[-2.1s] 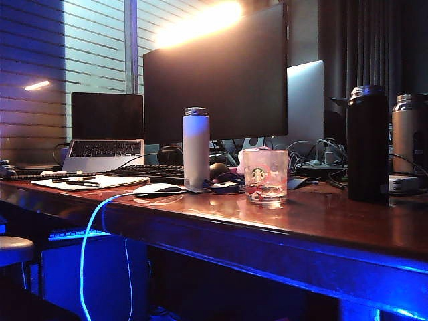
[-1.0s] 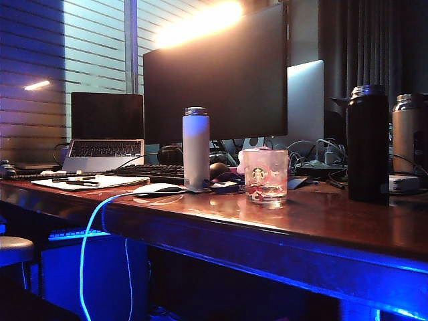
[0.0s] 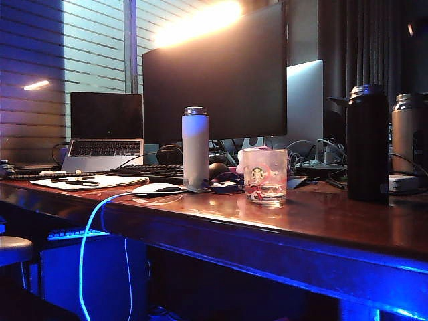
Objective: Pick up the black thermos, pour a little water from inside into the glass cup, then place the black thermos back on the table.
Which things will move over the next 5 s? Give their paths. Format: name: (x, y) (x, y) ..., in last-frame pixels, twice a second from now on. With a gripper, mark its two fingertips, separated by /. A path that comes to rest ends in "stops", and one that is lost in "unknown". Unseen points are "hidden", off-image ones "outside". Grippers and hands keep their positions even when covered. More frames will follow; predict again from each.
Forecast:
black thermos: (368, 144) (368, 144) (368, 144) (368, 144) (368, 144) (368, 144) (371, 144) (376, 144) stops
robot's right gripper: outside (424, 83)/(425, 83) (377, 97)/outside (365, 124)/(416, 123) (357, 136)/(407, 134) (350, 132)/(399, 130) (351, 139)/(399, 136) (354, 132)/(401, 128) (347, 138)/(392, 134) (355, 136)/(390, 133) (356, 136)/(390, 133)

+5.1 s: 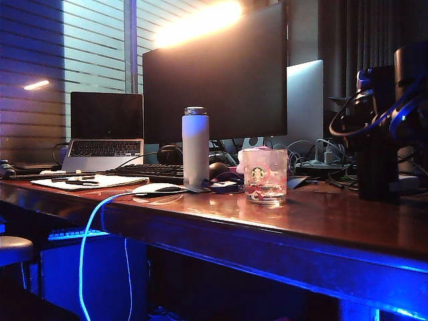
black thermos: (378, 144) (357, 124) (334, 125) (330, 140) (326, 146) (324, 145) (325, 143) (322, 142) (322, 138) stops
robot's right gripper: (356, 136)/(390, 133) (332, 119)/(365, 112) (310, 117)/(338, 106) (298, 142)/(321, 125) (300, 151)/(319, 129) (301, 153)/(314, 127) (304, 154)/(313, 126) (299, 155)/(305, 127) (304, 153)/(304, 124) stops

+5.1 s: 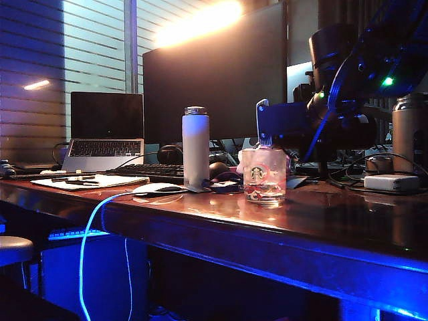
black thermos: (321, 134) (321, 134) (321, 135) (318, 138) (324, 119) (335, 108) (349, 107) (360, 108) (357, 124) (353, 138) (352, 144)
robot's right gripper: (305, 152)/(302, 121) (305, 151)/(302, 121) (304, 152)/(302, 122) (298, 156)/(305, 127) (302, 115)/(323, 91) (307, 106)/(332, 86) (321, 111)/(347, 90) (340, 101)/(374, 100) (330, 119)/(361, 120) (327, 135)/(358, 134) (321, 135)/(359, 135)

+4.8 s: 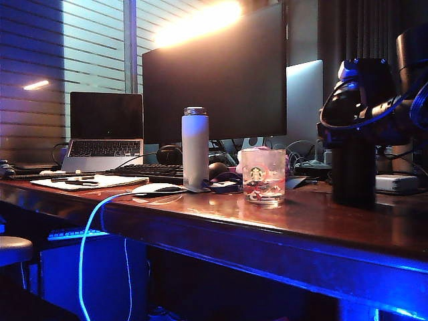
robot's right gripper: (321, 135)/(359, 134) (329, 138)/(369, 137) (361, 97)/(386, 97) (418, 74)/(419, 74) outside outside outside stops

